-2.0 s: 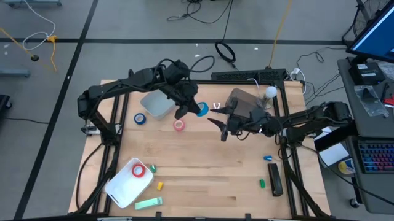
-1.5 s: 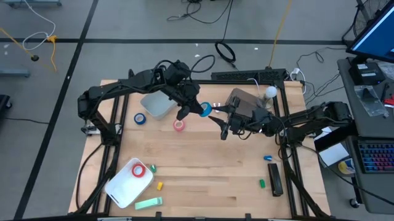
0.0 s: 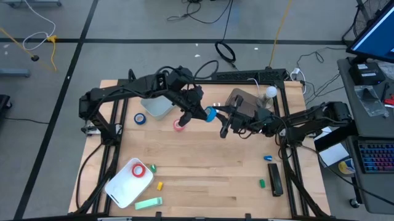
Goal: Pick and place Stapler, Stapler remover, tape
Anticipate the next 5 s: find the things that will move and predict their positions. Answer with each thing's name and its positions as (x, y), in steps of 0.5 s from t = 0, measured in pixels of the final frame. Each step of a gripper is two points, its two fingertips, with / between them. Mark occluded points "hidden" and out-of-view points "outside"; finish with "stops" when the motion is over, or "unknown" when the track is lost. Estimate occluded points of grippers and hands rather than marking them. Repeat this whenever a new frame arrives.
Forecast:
light blue tape roll: (210, 114) (209, 119) (208, 129) (207, 140) (200, 145) (187, 153) (172, 161) (165, 164) (163, 162) (162, 159) (160, 161)
robot's left gripper: (207, 118)/(207, 119) (200, 117)/(200, 118) (165, 100)/(166, 101) (153, 105)/(154, 106) (150, 117)/(151, 118) (159, 128)/(159, 130) (155, 142)/(155, 144) (154, 143)/(154, 144) (158, 145)/(157, 146) (154, 148)/(154, 149) (152, 147)/(152, 148)
robot's right gripper: (211, 110)/(212, 107) (210, 113)/(211, 111) (208, 127)/(208, 126) (208, 136)/(208, 134) (201, 140)/(201, 139) (181, 147)/(181, 145) (167, 156)/(167, 154) (161, 160)/(161, 159) (161, 157)/(161, 156) (161, 153)/(161, 152) (159, 160)/(159, 158)

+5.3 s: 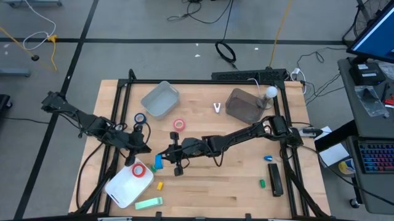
light blue tape roll: (159, 161) (159, 160) (158, 159) (159, 160) (159, 159) (158, 158) (157, 155) (151, 154) hidden (123, 180) hidden
white plastic tray: (129, 183) (129, 183) (129, 183) (129, 183) (129, 183) (129, 183) (129, 183) (129, 183) (129, 183) (127, 188) (127, 191)
robot's left gripper: (152, 151)/(151, 153) (155, 151)/(155, 152) (158, 150)/(156, 156) (159, 151)/(157, 157) (160, 150)/(158, 157) (162, 151)/(162, 154) (158, 149)/(158, 150) (153, 148)/(153, 149) (133, 161)/(134, 163) (119, 173)/(120, 174) (121, 171)/(122, 172)
robot's right gripper: (158, 156)/(158, 155) (159, 156)/(158, 155) (158, 155)/(158, 153) (159, 155)/(158, 154) (157, 152)/(157, 151) (158, 152)/(158, 151) (164, 154)/(164, 150) (169, 154)/(168, 150) (171, 149)/(171, 145) (168, 145)/(168, 141) (167, 143)/(166, 139)

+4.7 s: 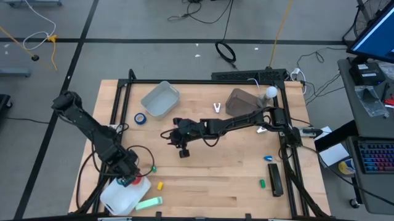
light blue tape roll: (123, 180) hidden (124, 186) (124, 187) (122, 188) hidden (124, 182) stops
white plastic tray: (126, 192) (128, 191) (128, 191) (128, 191) (128, 190) (126, 184) stops
red tape roll: (135, 178) (137, 176) (137, 176) (137, 176) (137, 176) hidden (130, 168) stops
robot's left gripper: (119, 174)/(120, 175) (123, 173)/(124, 175) (120, 181)/(121, 182) (118, 182)/(118, 183) (117, 180)/(119, 184) (120, 173)/(123, 178) (145, 152)/(146, 157) (146, 143)/(147, 148) (146, 142)/(147, 147) stops
robot's right gripper: (167, 143)/(166, 139) (168, 143)/(167, 139) (170, 144)/(169, 140) (170, 143)/(169, 139) (170, 143)/(170, 139) (181, 131)/(181, 128) (178, 125)/(177, 122) (181, 124)/(179, 117) (182, 124)/(181, 117) (183, 125)/(181, 119) (179, 124)/(178, 119)

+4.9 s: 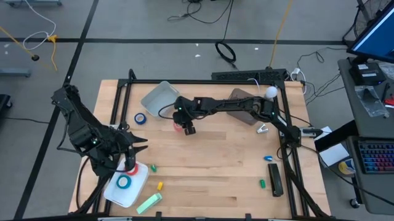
pink tape roll: (179, 125) (179, 125) (179, 125) (179, 125) hidden hidden hidden (171, 137) (174, 142) (178, 146) (178, 147)
robot's left gripper: (148, 141)/(149, 146) (149, 142)/(150, 147) (149, 143)/(150, 149) (149, 144)/(150, 149) (149, 144)/(150, 149) (149, 143)/(150, 149) (149, 144)/(150, 149) (152, 143)/(153, 148) (168, 145)/(168, 151) (176, 146)/(175, 151) (177, 148)/(176, 153)
robot's right gripper: (179, 124)/(177, 119) (180, 126)/(179, 120) (180, 125)/(179, 120) (181, 129)/(179, 123) (180, 131)/(179, 125) (182, 131)/(182, 129) (175, 132)/(175, 131) (173, 145)/(172, 144) (177, 151)/(177, 150) stops

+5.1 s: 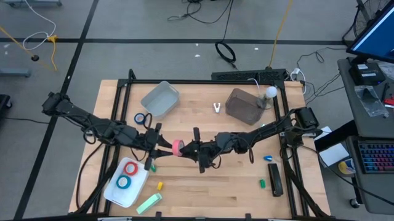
light blue tape roll: (124, 182) (124, 182) (124, 182) (124, 182) (124, 182) (124, 182) (122, 187) (119, 195) stops
pink tape roll: (178, 147) (178, 147) (178, 146) (178, 141) (171, 139) (153, 147) (142, 152) hidden (134, 163) hidden (137, 184)
white plastic tray: (126, 183) (126, 183) (126, 183) (126, 183) (126, 183) (126, 183) (125, 187) (123, 193) stops
red tape roll: (130, 168) (130, 168) (130, 168) (130, 168) (130, 168) (130, 168) (128, 173) (125, 180) (125, 180) (125, 180) hidden
robot's left gripper: (177, 149)/(176, 155) (176, 153)/(174, 158) (181, 149)/(179, 154) (182, 148)/(181, 151) (177, 139)/(177, 141) (161, 147)/(161, 149) (139, 171)/(139, 172) (138, 166)/(139, 167) (138, 182)/(138, 183) (135, 190)/(136, 191) (135, 186)/(138, 189)
robot's right gripper: (177, 151)/(177, 149) (177, 150)/(176, 149) (176, 151)/(176, 149) (176, 149)/(176, 147) (183, 144)/(184, 135) (192, 135)/(194, 127) (192, 130)/(194, 122) stops

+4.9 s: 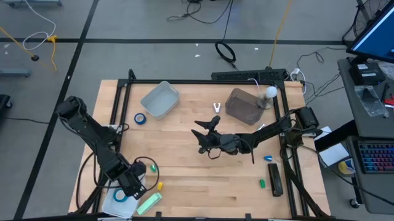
robot's left gripper: (136, 187)/(137, 189) (133, 183)/(136, 187) (130, 176)/(132, 179) (128, 175)/(131, 178) (136, 132)/(138, 135) (139, 117)/(141, 120) (139, 117)/(142, 119) (140, 119)/(142, 121) (140, 119)/(144, 122) (139, 123)/(144, 126) (142, 118)/(143, 119)

